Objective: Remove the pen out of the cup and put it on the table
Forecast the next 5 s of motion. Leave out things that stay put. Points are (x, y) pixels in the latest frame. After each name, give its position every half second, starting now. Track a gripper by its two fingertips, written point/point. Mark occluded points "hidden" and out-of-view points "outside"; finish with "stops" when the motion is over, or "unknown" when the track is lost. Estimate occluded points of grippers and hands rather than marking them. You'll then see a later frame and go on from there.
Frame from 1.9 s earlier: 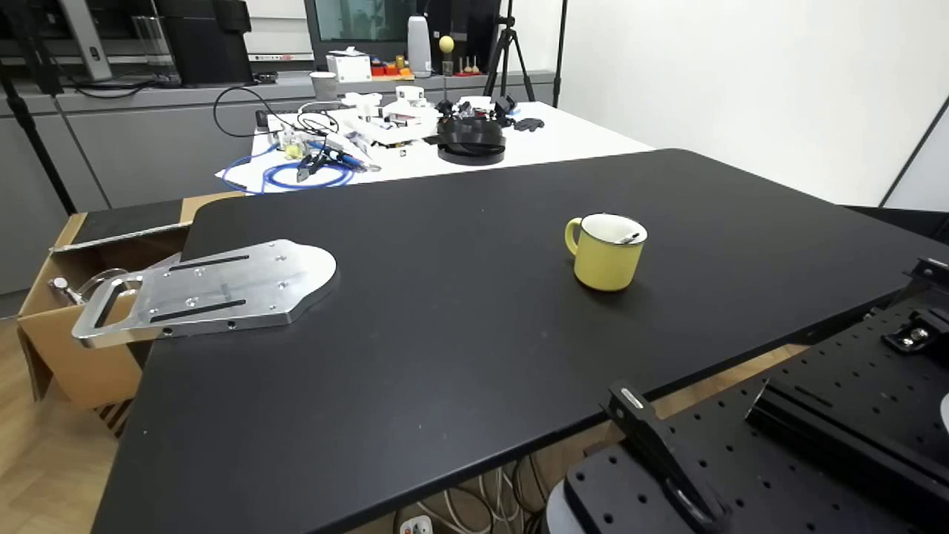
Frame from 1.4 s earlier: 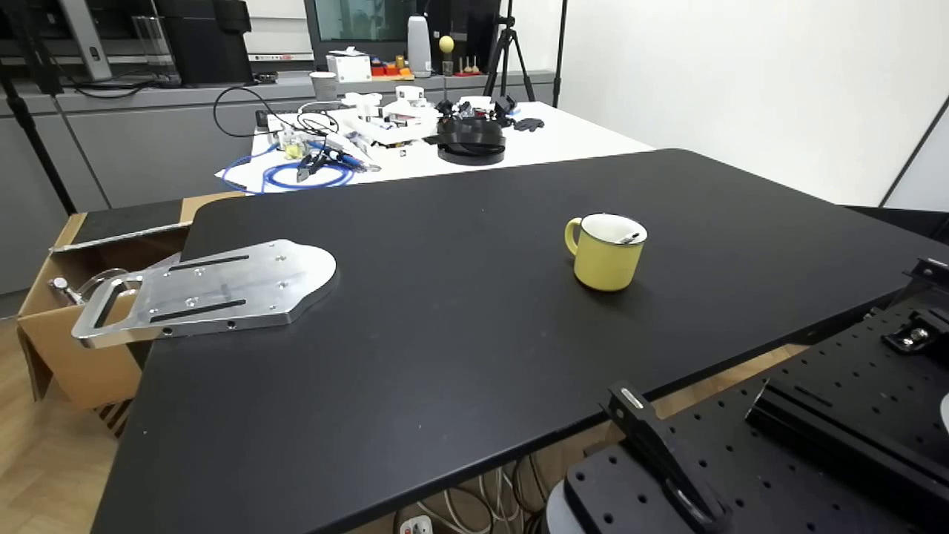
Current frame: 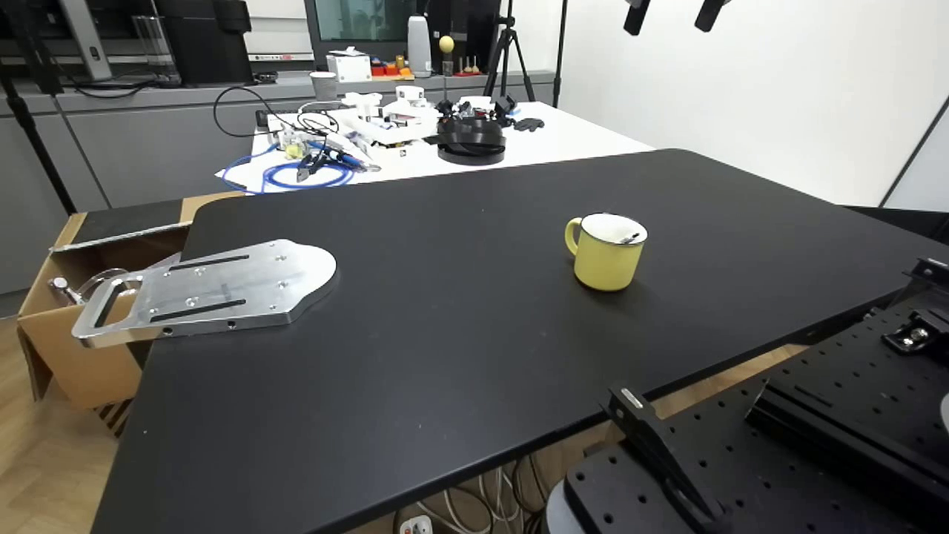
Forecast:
gripper: (697, 26)/(633, 29) (665, 71)/(604, 75) (657, 105)/(598, 111) (658, 104)/(598, 109) (658, 106)/(599, 112) (658, 137)/(600, 143) (658, 173)/(601, 178) (653, 200)/(597, 204) (650, 216)/(595, 219) (650, 228)/(595, 230) (637, 236)/(600, 238)

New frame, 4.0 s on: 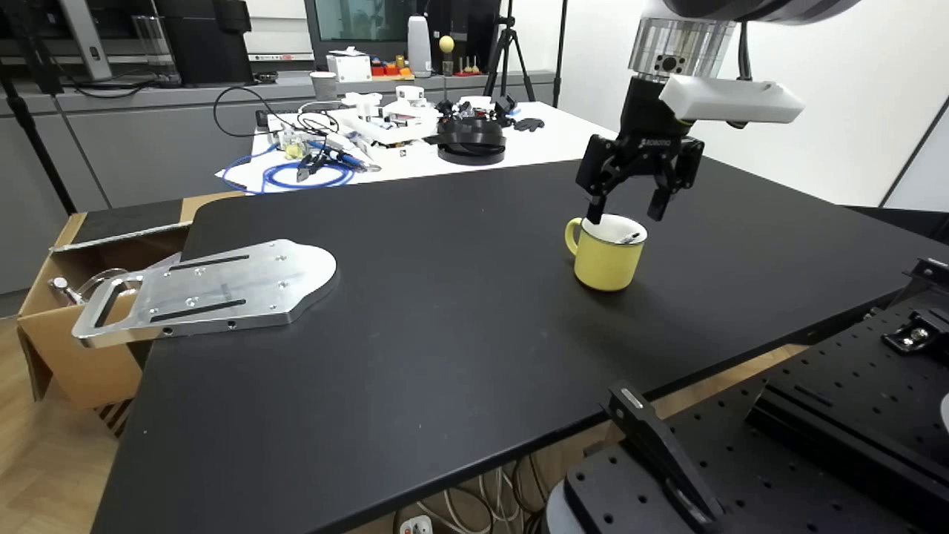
black and white pen: (614, 254) (614, 254) (613, 254) (606, 253) (601, 249) (603, 208) (607, 170) (600, 142) (549, 163) (506, 196) (506, 227)
gripper: (650, 216)/(595, 219) (650, 228)/(595, 230) (637, 236)/(600, 238) (621, 237)/(611, 237) (622, 232)/(613, 232) (627, 190)/(617, 190) (635, 145)/(625, 144) (631, 111)/(621, 108) (569, 144)/(560, 143) (527, 188)/(518, 189) (539, 239)/(530, 242)

